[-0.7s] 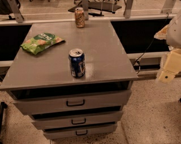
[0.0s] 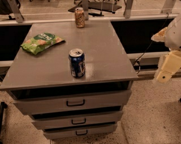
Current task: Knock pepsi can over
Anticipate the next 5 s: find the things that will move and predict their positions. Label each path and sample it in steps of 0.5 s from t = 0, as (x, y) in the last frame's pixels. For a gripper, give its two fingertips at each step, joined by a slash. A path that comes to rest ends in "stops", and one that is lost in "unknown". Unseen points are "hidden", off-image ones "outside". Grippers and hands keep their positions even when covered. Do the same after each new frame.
blue Pepsi can: (77, 63) (77, 63) (77, 63) (77, 63) (77, 63) (77, 63) (77, 63) (77, 63) (72, 59) (66, 55) (65, 53)
robot gripper: (152, 39)/(158, 84) (133, 42)/(138, 82) (113, 45)/(119, 80) (109, 47)/(113, 82) (105, 48)/(108, 84) (94, 49)/(94, 84) (88, 48)/(84, 79) (85, 45)/(75, 73) (79, 39)/(64, 62) (75, 32)/(56, 53) (77, 28)/(57, 49)

